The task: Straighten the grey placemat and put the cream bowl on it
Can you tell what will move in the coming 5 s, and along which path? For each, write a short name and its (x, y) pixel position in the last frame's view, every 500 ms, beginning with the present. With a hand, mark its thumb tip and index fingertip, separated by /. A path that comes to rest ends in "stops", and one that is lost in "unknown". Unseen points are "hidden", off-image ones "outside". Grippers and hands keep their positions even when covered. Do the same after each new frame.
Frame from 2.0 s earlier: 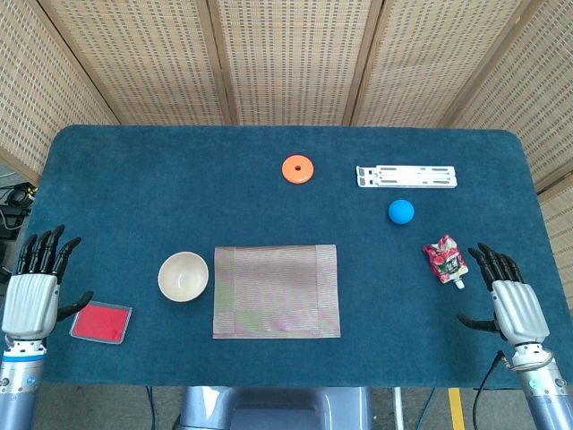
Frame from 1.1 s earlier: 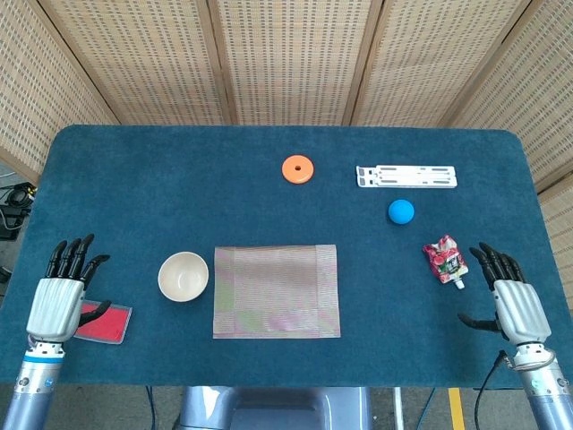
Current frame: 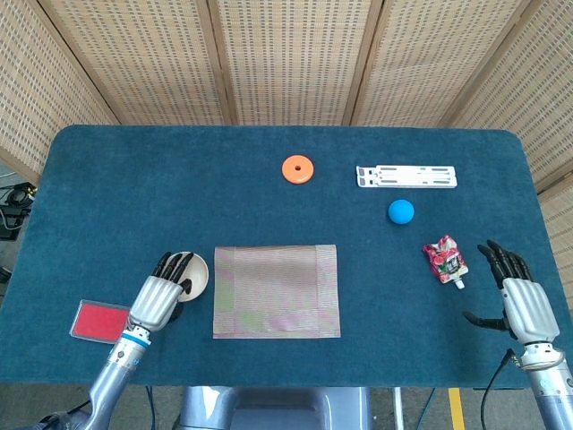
cream bowl: (184, 277) (186, 274) (132, 256) (100, 260) stops
left robot hand: (182, 305)/(189, 291) (168, 296)/(172, 287) (118, 282)/(122, 273) (86, 286)/(89, 278) (96, 295)/(98, 250) (150, 305)/(160, 267) (194, 324)/(207, 292) (212, 333)/(233, 290) (216, 335)/(240, 289) (217, 333)/(242, 289) (221, 328)/(244, 286)
right robot hand: (464, 313)/(478, 246) (465, 312)/(481, 245) (464, 313)/(479, 246) (463, 314)/(477, 246) (463, 314)/(476, 246) (465, 313)/(481, 246) (468, 312)/(484, 245) (469, 312)/(486, 244) stops

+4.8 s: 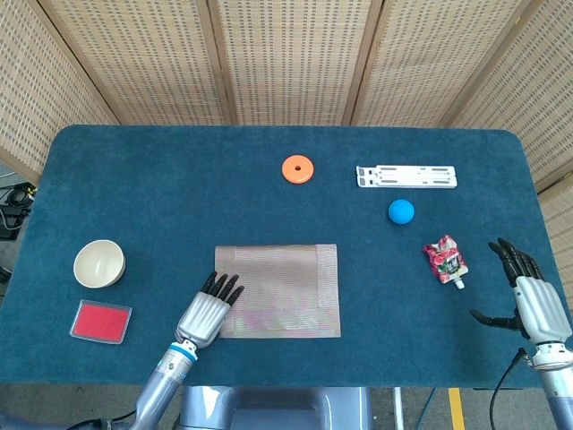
grey woven placemat: (278, 291) (281, 288) (281, 288) (276, 295) (271, 297) (266, 288) (260, 253) stops
left robot hand: (219, 330)/(244, 287) (223, 324)/(244, 286) (229, 318)/(245, 291) (226, 311)/(233, 300) (209, 291)/(217, 279) (206, 240)/(209, 228) (208, 212)/(209, 164) (190, 220)/(191, 161) (137, 266)/(134, 207) (111, 289)/(104, 228) (105, 290)/(96, 228)
right robot hand: (471, 311)/(489, 243) (470, 312)/(488, 244) (470, 312)/(488, 244) (469, 312)/(487, 244) (471, 311)/(489, 244) (475, 306)/(494, 240) (477, 303)/(496, 239) (469, 307)/(484, 243) (460, 313)/(470, 249) (419, 327)/(419, 264) (362, 332)/(355, 271)

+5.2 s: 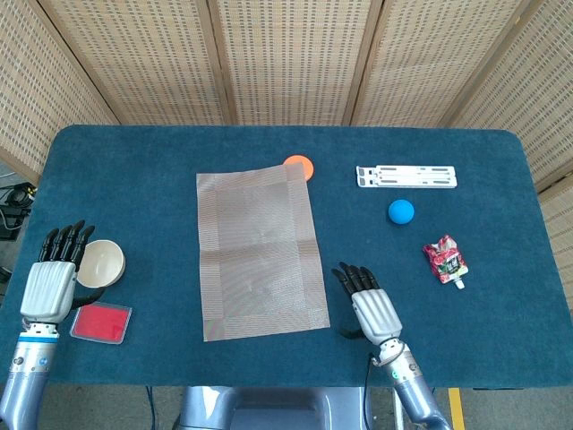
grey woven placemat: (261, 253) (261, 253) (261, 253) (261, 253) (260, 252) (259, 252) (258, 251) (259, 249) (271, 258) (307, 275) (327, 267)
left robot hand: (104, 288)/(94, 227) (96, 285)/(84, 223) (94, 284)/(81, 222) (93, 284)/(80, 222) (93, 284)/(78, 222) (94, 284)/(81, 222) (95, 284)/(81, 222) (96, 284)/(83, 222) (98, 285)/(86, 223) (103, 286)/(91, 224) (112, 283)/(104, 222)
right robot hand: (340, 331)/(332, 270) (330, 333)/(325, 273) (328, 334)/(324, 275) (326, 334)/(322, 276) (318, 329)/(314, 272) (309, 322)/(309, 273) (309, 311)/(313, 296) (314, 310)/(317, 302) (339, 314)/(341, 305) (389, 311)/(391, 304) (424, 277)/(428, 262)

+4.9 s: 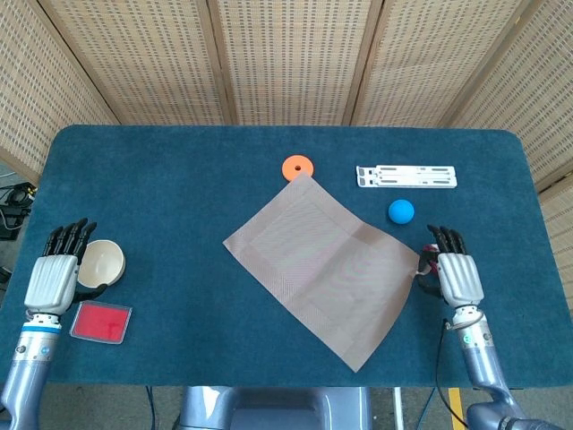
grey woven placemat: (326, 267) (330, 266) (330, 266) (330, 266) (331, 266) (331, 266) (332, 266) (333, 268) (329, 277) (320, 291) (316, 301)
left robot hand: (107, 285)/(96, 223) (133, 278)/(134, 217) (166, 258)/(176, 213) (200, 245)/(214, 212) (220, 246)/(235, 217) (234, 243)/(247, 225) (241, 244)/(250, 232) (243, 247)/(250, 237) (237, 272)/(243, 264) (228, 310)/(235, 302) (228, 341)/(236, 333)
right robot hand: (417, 278)/(420, 271) (453, 273)/(461, 228) (474, 279)/(490, 231) (489, 281)/(511, 231) (493, 278)/(517, 229) (494, 276)/(519, 227) (492, 277)/(517, 228) (492, 277)/(517, 228) (490, 279)/(515, 229) (487, 283)/(510, 232) (485, 285)/(508, 233)

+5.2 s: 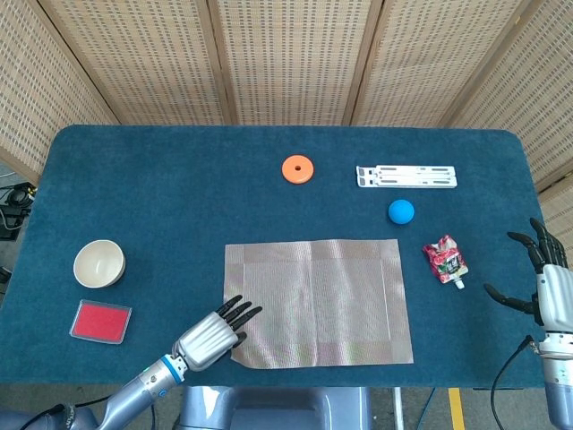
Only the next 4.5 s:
cream bowl: (99, 263) (99, 263) (99, 263) (99, 263) (99, 263) (102, 263) (114, 262) (162, 261) (252, 274) (309, 293)
left robot hand: (230, 351)/(238, 343) (211, 350)/(230, 329) (159, 334)/(184, 294) (98, 303)/(105, 276) (87, 293)/(88, 281) (94, 291)/(95, 284) (108, 291)/(109, 284) (151, 290)/(153, 281) (233, 298)/(238, 289) (287, 312)/(294, 304)
right robot hand: (484, 285)/(508, 234) (481, 289)/(503, 237) (474, 296)/(493, 243) (468, 301)/(485, 248) (468, 301)/(484, 248) (468, 301)/(485, 248) (469, 301)/(486, 248) (474, 298)/(492, 245) (483, 294)/(505, 241) (489, 291)/(513, 238)

